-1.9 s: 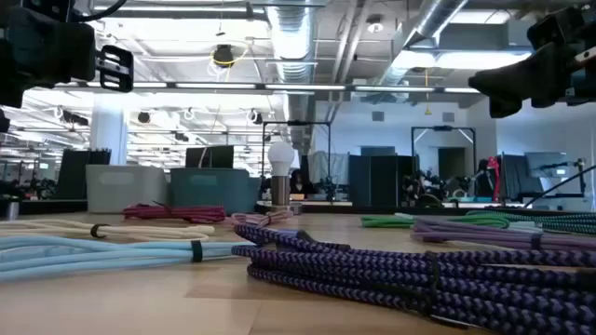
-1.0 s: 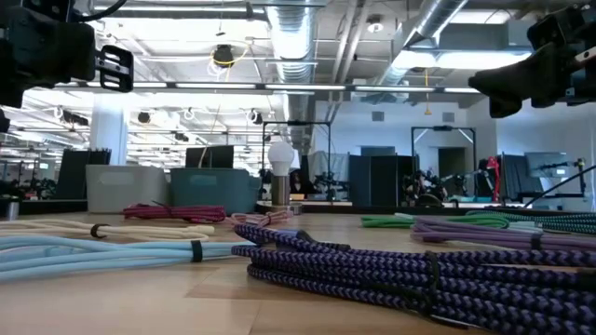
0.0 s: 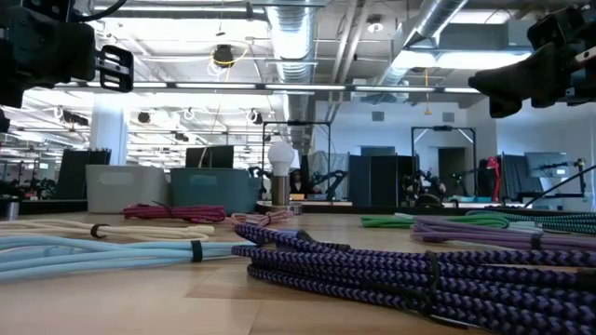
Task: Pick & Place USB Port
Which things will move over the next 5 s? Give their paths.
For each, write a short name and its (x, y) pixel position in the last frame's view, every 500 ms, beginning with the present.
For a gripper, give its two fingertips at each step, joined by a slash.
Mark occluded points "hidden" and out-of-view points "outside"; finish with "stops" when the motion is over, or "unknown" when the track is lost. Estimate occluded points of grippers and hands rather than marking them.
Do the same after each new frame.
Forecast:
robot's left gripper: (84, 28)/(83, 28) (84, 28)/(83, 28) (84, 28)/(83, 28) (84, 27)/(83, 27) (84, 27)/(83, 27) (84, 27)/(83, 26) (84, 27)/(83, 26) (84, 27)/(83, 26) (90, 2)/(89, 2) (109, 12)/(108, 12) (109, 12)/(108, 12)
robot's right gripper: (476, 80)/(471, 83) (476, 80)/(470, 83) (476, 80)/(471, 83) (476, 80)/(471, 83) (476, 80)/(470, 83) (476, 79)/(470, 83) (476, 76)/(470, 79) (476, 75)/(470, 79) (468, 72)/(464, 76) (475, 84)/(474, 88) (474, 124)/(475, 128)

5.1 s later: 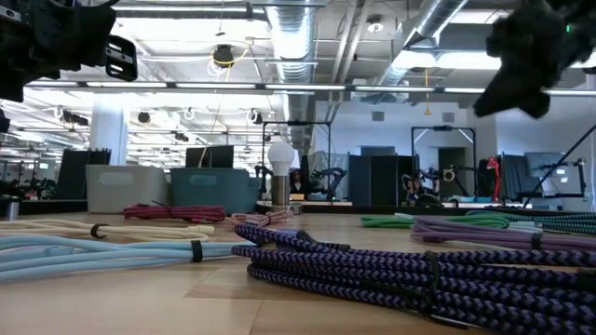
teal and black braided cable bundle: (540, 221) (540, 221) (540, 221) (540, 221) (541, 221) (542, 221) (507, 188) (448, 133) (393, 89) (355, 91) (323, 99)
robot's left gripper: (109, 12)/(108, 12) (109, 12)/(108, 12) (109, 13)/(108, 12) (109, 14)/(108, 13) (109, 14)/(108, 13) (109, 14)/(108, 14) (112, 25)/(112, 24) (115, 21)/(114, 20) (141, 32)/(140, 31) (198, 62)/(195, 58) (259, 72)/(258, 69)
robot's right gripper: (475, 110)/(476, 115) (523, 121)/(525, 125) (507, 145)/(508, 148) (511, 183)/(513, 183) (504, 213)/(505, 210) (510, 236)/(511, 231) (497, 218)/(497, 218) (425, 130)/(425, 131) (371, 58)/(371, 59) (341, 82)/(341, 83) (309, 81)/(309, 82)

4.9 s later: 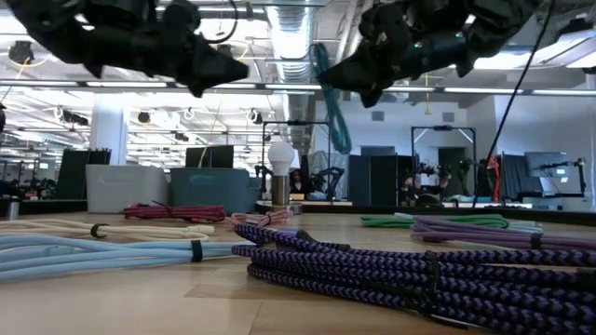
teal and black braided cable bundle: (331, 99) (292, 102) (276, 105) (280, 104) (303, 103) (310, 112) (287, 89) (261, 101) (253, 93) stops
robot's left gripper: (250, 71)/(249, 68) (268, 58)/(266, 53) (267, 56)/(266, 52) (267, 58)/(266, 54) (267, 69)/(267, 65) (248, 67)/(248, 61) (250, 66)/(247, 57) (250, 57)/(246, 46) (250, 58)/(246, 47) (249, 54)/(248, 52) (247, 54)/(247, 53)
robot's right gripper: (317, 80)/(317, 81) (280, 86)/(280, 87) (264, 87)/(264, 87) (264, 82)/(264, 83) (288, 81)/(288, 81) (296, 98)/(296, 98) (279, 67)/(279, 68) (246, 85)/(246, 86) (241, 72)/(241, 72) (241, 72)/(241, 72) (249, 85)/(250, 89)

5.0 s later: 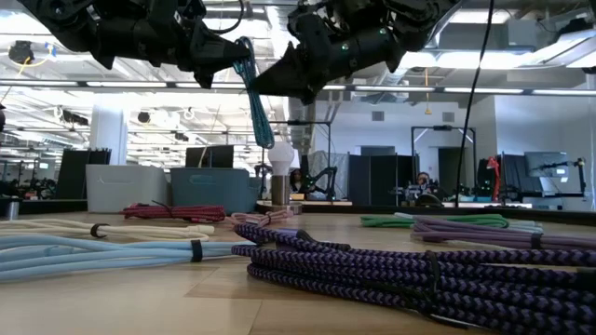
teal and black braided cable bundle: (254, 93) (222, 99) (198, 149) hidden hidden hidden hidden hidden hidden hidden hidden
robot's left gripper: (247, 54)/(247, 53) (219, 72)/(219, 71) (203, 123)/(204, 123) (219, 149)/(221, 147) (219, 129)/(227, 122) (233, 68)/(234, 57) (237, 42)/(232, 30) (237, 39)/(233, 30) (237, 41)/(233, 31) stops
robot's right gripper: (249, 85)/(250, 89) (288, 49)/(287, 54) (332, 51)/(330, 56) (360, 57)/(359, 61) (363, 61)/(362, 65) (364, 67)/(363, 71) (370, 81)/(370, 85) (445, 138)/(447, 141) (450, 147)/(455, 155) (462, 222)/(465, 218) (469, 244)/(469, 242)

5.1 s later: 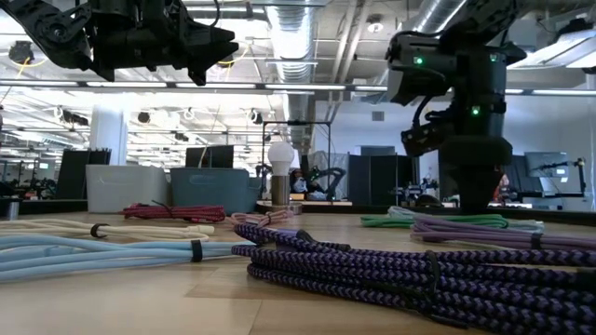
white cable bundle: (467, 221) (419, 173) (354, 92) (295, 65) (247, 46) (232, 49) (235, 51) (235, 50) (232, 47) (197, 77) (166, 128)
robot's left gripper: (237, 45)/(233, 36) (237, 45)/(233, 36) (237, 49)/(233, 40) (238, 45)/(232, 32) (239, 43)/(231, 28) (239, 43)/(231, 28) (239, 43)/(231, 28) (236, 38)/(234, 34) (230, 35)/(230, 35) (197, 68)/(197, 68) (171, 118)/(171, 118)
robot's right gripper: (467, 241)/(467, 241) (420, 177)/(420, 177) (350, 67)/(350, 67) (296, 72)/(296, 72) (245, 60)/(245, 60) (237, 56)/(237, 56) (240, 65)/(240, 65) (238, 60)/(238, 60) (241, 65)/(244, 68) (278, 45)/(279, 49) (362, 38)/(364, 42)

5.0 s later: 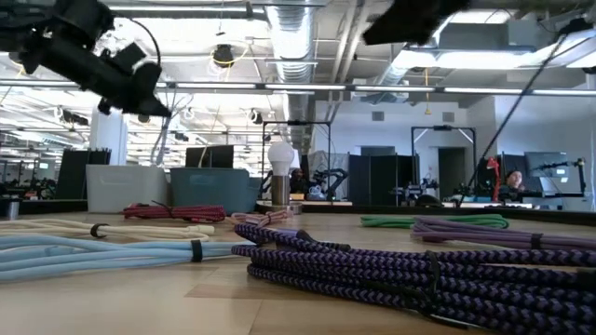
white cable bundle: (166, 128) (158, 167) hidden hidden hidden hidden hidden hidden hidden hidden hidden
green cable bundle: (435, 221) (435, 221) (435, 221) (435, 221) (435, 221) (435, 221) (435, 221) (434, 221) (430, 220) (406, 183) (364, 99)
robot's left gripper: (171, 118)/(171, 118) (157, 162)/(158, 162) (161, 161)/(168, 159) (208, 104)/(208, 96) (218, 52)/(212, 42) (212, 18)/(203, 6) stops
robot's right gripper: (362, 38)/(364, 42) (396, 40)/(398, 44) (398, 44)/(399, 47) (398, 49)/(399, 52) (437, 118)/(439, 120) (453, 169)/(454, 169) (495, 192)/(488, 201) (478, 228)/(474, 226) (470, 239)/(468, 236) (437, 199)/(437, 199) (387, 98)/(387, 99)

